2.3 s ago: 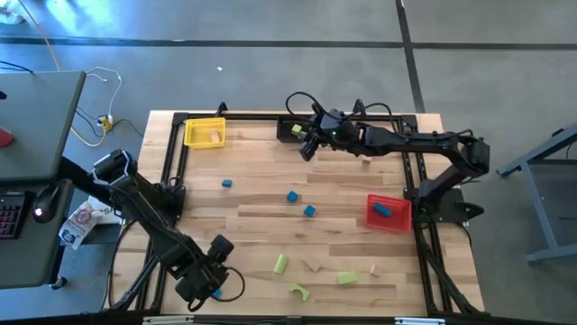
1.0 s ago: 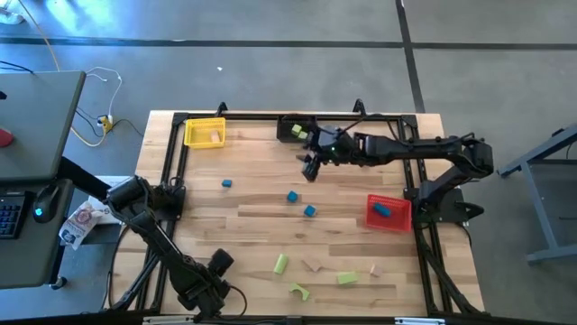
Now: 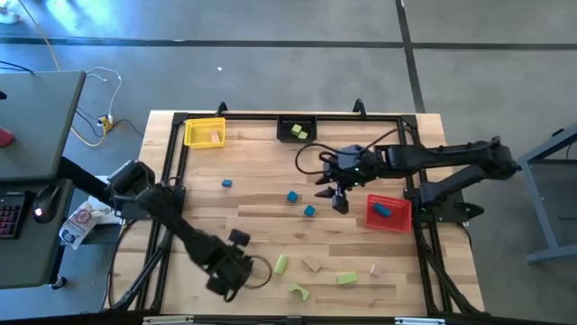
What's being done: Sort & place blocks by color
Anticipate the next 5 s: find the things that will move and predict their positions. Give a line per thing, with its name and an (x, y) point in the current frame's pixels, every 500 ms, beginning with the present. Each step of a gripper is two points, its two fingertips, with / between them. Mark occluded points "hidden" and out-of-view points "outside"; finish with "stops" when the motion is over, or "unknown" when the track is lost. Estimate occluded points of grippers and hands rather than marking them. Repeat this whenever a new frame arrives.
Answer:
long blue block: hidden hidden hidden (294, 183) (298, 180) (304, 179) (320, 182) (342, 187) (364, 192) (380, 199) (382, 207)
robot's left gripper: (240, 262)/(238, 266) (268, 224)/(268, 229) (284, 196)/(285, 200) (290, 180)/(292, 184) (294, 177)/(296, 181) (294, 174)/(297, 182) (291, 174)/(295, 184) (287, 174)/(290, 184) stops
robot's right gripper: (316, 195)/(316, 186) (316, 196)/(319, 188) (306, 190)/(310, 183) (298, 189)/(302, 182) (298, 183)/(301, 178) (303, 181)/(304, 180) (324, 186)/(325, 185) (352, 187)/(353, 186) (372, 194)/(372, 193) (383, 200)/(384, 200) (383, 211)/(384, 210)

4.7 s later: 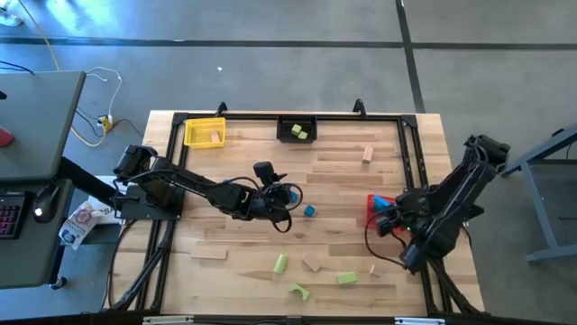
long blue block: (382, 202) (381, 210) (382, 211) (380, 217) stops
robot's left gripper: (287, 175)/(290, 184) (287, 175)/(290, 184) (287, 175)/(290, 184) (287, 175)/(290, 184) (285, 173)/(288, 183) (269, 168)/(272, 177) (268, 176)/(269, 187) stops
robot's right gripper: (383, 205)/(384, 205) (382, 214)/(383, 213) (384, 216)/(386, 215) (387, 211)/(395, 207) (376, 203)/(384, 199) (370, 184)/(378, 180) (364, 168)/(372, 165) (362, 148)/(370, 146) (362, 149)/(371, 148) (363, 155)/(371, 156) (364, 157)/(372, 158)

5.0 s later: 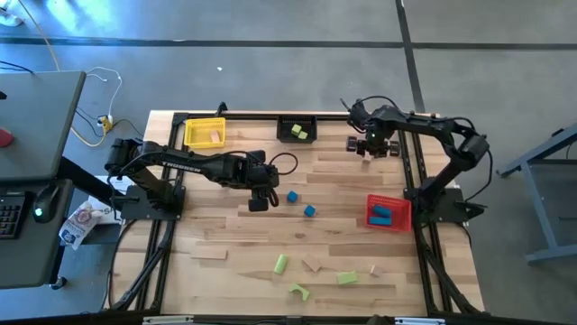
plain wooden block: (368, 154) (368, 154) (369, 155) (370, 157) (356, 166) (333, 182) (309, 197) (301, 203) (300, 204) hidden hidden
robot's left gripper: (268, 177)/(269, 187) (268, 177)/(269, 187) (268, 177)/(269, 187) (268, 177)/(269, 187) (266, 165)/(269, 177) (281, 179)/(281, 193) (290, 189)/(289, 204) (297, 194)/(296, 209) (298, 201)/(297, 209) (290, 195)/(289, 202) (259, 167)/(260, 173)
robot's right gripper: (364, 157)/(372, 158) (363, 158)/(371, 159) (362, 159)/(367, 159) (350, 168)/(354, 167) (338, 176)/(341, 174) (316, 189)/(318, 186) (306, 206)/(307, 202) (300, 209)/(300, 204) (299, 210)/(299, 205) (304, 217)/(304, 205) (313, 231)/(313, 217)

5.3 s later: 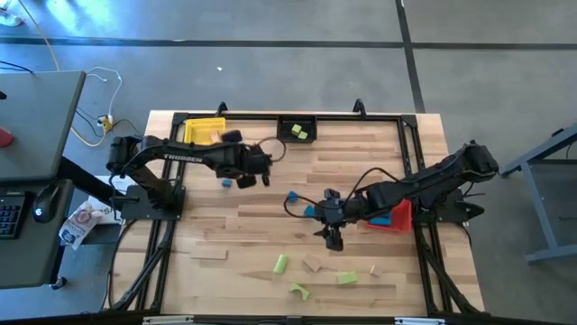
robot's left gripper: (242, 150)/(244, 156) (213, 128)/(216, 133) (199, 122)/(203, 127) (199, 126)/(202, 131) (198, 126)/(203, 134) (197, 126)/(202, 136) (212, 143)/(218, 153) (231, 172)/(235, 183) (235, 181)/(238, 191) (238, 180)/(242, 190) (245, 179)/(248, 190)
robot's right gripper: (314, 234)/(314, 220) (314, 234)/(314, 220) (314, 234)/(314, 220) (313, 232)/(313, 218) (317, 238)/(317, 225) (327, 256)/(327, 242) (339, 273)/(338, 258) (346, 284)/(344, 269) (348, 286)/(348, 271) (346, 278)/(346, 273) (328, 248)/(329, 244)

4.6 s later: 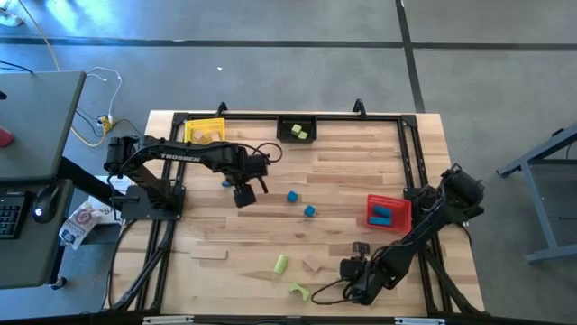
green rectangular block: hidden hidden (312, 187) (307, 145) (310, 112) (306, 112) (305, 118) (305, 121) (305, 124) (304, 132) (304, 136)
robot's left gripper: (241, 179)/(245, 190) (248, 179)/(251, 190) (255, 178)/(257, 189) (269, 176)/(270, 187) (290, 170)/(291, 182) (289, 176)/(291, 188) (288, 182)/(291, 193) (287, 187)/(293, 196) stops
robot's right gripper: (344, 275)/(344, 270) (325, 240)/(326, 236) (312, 191)/(315, 187) (304, 144)/(307, 140) (308, 115)/(311, 111) (303, 116)/(306, 113) (304, 124)/(307, 121) (304, 125)/(307, 122) (303, 127)/(306, 124) (302, 130)/(306, 126) (302, 126)/(309, 119)

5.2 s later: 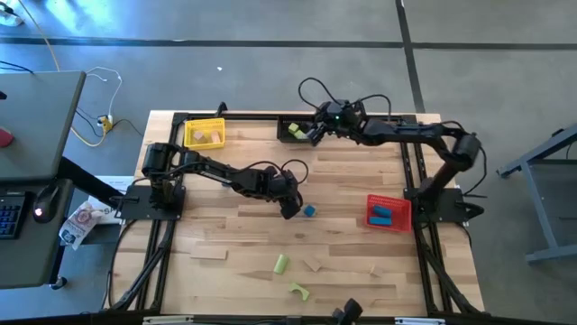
blue cube: hidden hidden hidden (298, 187) (305, 173) (313, 159) (317, 151) (318, 149) (322, 154) (331, 161) hidden
robot's left gripper: (288, 188)/(293, 198) (289, 188)/(293, 197) (291, 190)/(293, 195) (297, 186)/(298, 192) (303, 167)/(304, 172) (312, 156)/(313, 160) (316, 148)/(317, 153) (316, 149)/(317, 154) (314, 150)/(315, 158) (312, 151)/(313, 162) (298, 160)/(300, 172)
robot's right gripper: (306, 123)/(314, 116) (317, 131)/(324, 122) (318, 157)/(323, 146) (319, 182)/(321, 169) (316, 183)/(317, 169) (316, 172)/(319, 158) (314, 160)/(320, 147) (313, 153)/(316, 147) (316, 156)/(318, 151) (330, 168)/(333, 163) (349, 191)/(352, 186)

